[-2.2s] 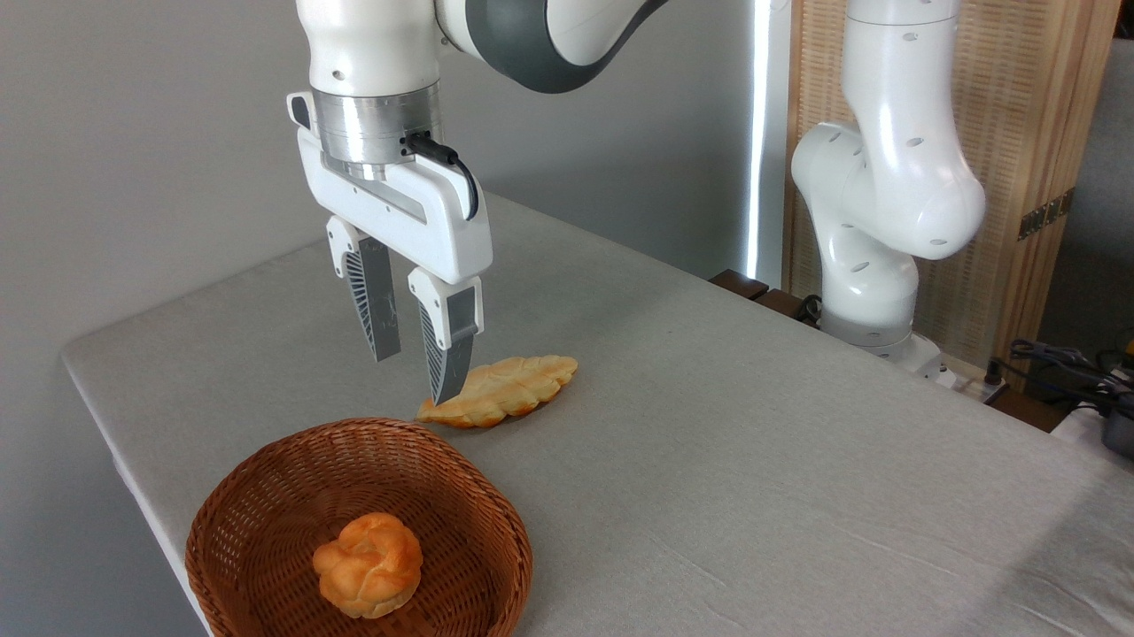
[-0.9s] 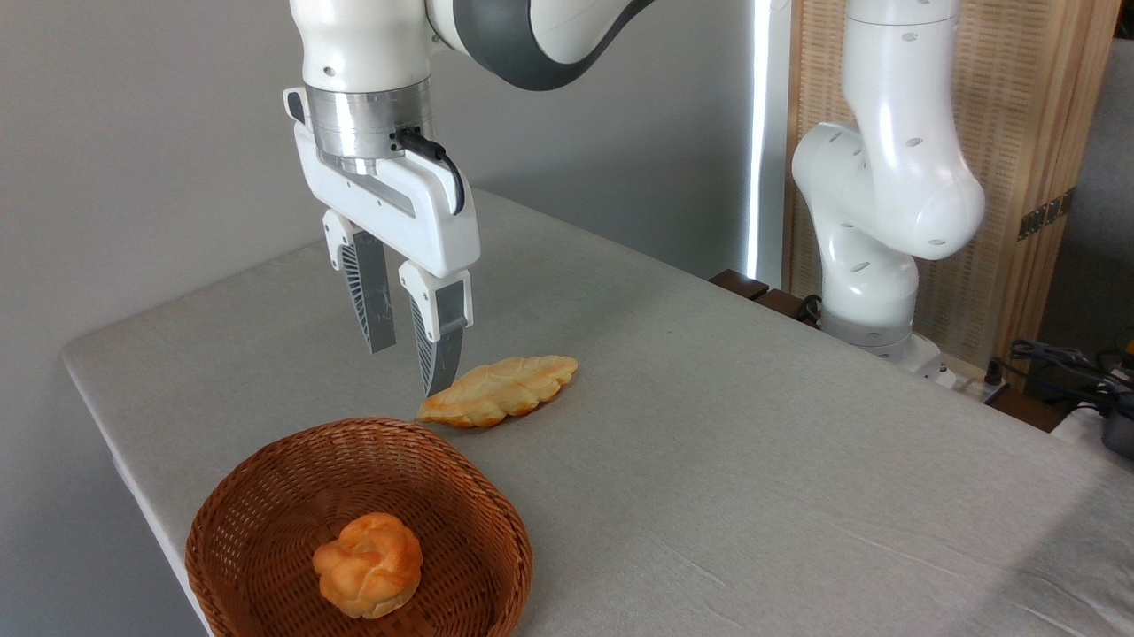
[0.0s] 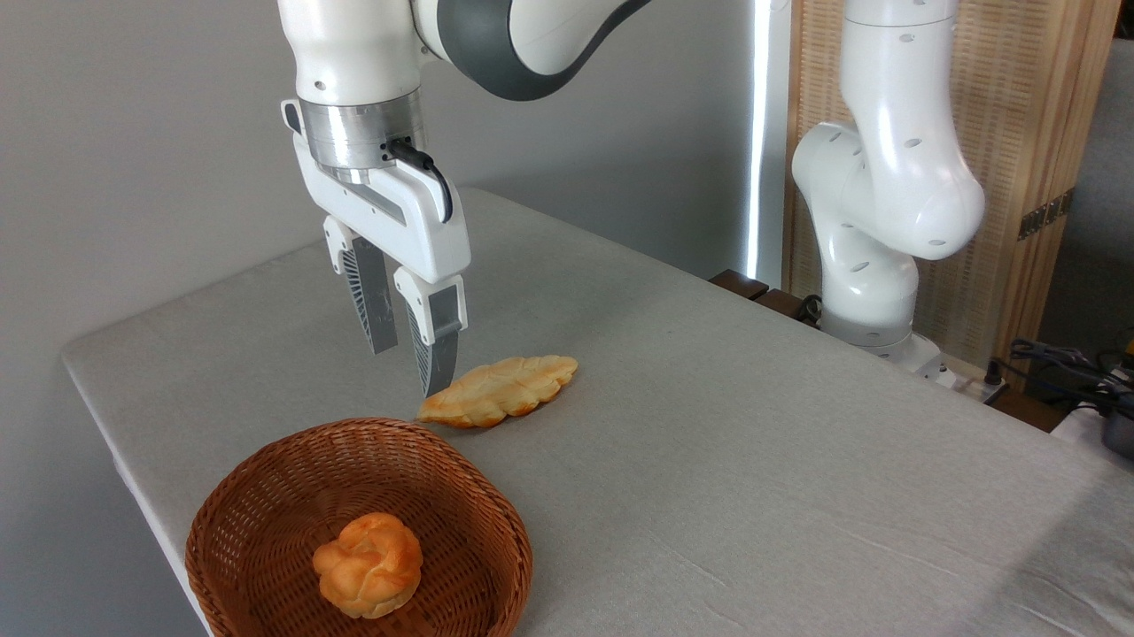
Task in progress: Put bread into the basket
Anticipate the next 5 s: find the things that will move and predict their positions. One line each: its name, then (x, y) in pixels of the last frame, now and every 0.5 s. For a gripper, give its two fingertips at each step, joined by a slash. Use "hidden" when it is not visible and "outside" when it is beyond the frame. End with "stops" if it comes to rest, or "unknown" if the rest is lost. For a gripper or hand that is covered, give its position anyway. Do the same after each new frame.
robot gripper: (385, 350)/(436, 393) (390, 347)/(441, 389) (392, 349)/(443, 390) (392, 350)/(443, 391) (405, 350)/(454, 391) (452, 346)/(495, 387) (486, 360)/(521, 400) (489, 371)/(523, 410) (484, 371)/(516, 409) (478, 370)/(510, 409) (474, 364)/(506, 405)

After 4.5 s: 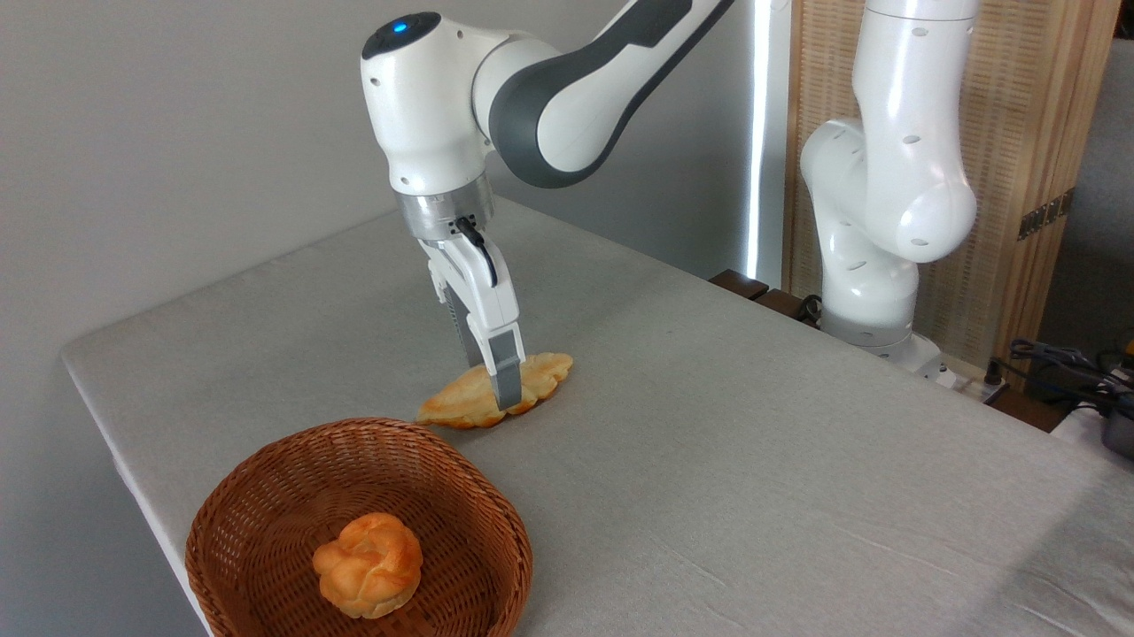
long leaf-shaped bread: (496, 391) (496, 391) (495, 391) (494, 391) (494, 390) (489, 387) (420, 361) (351, 367) (320, 432) (328, 457) (326, 492)
robot gripper: (477, 368)/(508, 407) (474, 364)/(506, 404) (476, 369)/(508, 410) (479, 375)/(509, 414) (483, 376)/(505, 406) (481, 374)/(497, 397) (415, 345)/(432, 372) (347, 348)/(367, 378) (316, 412)/(338, 444) (324, 439)/(347, 471) (310, 436)/(349, 485)

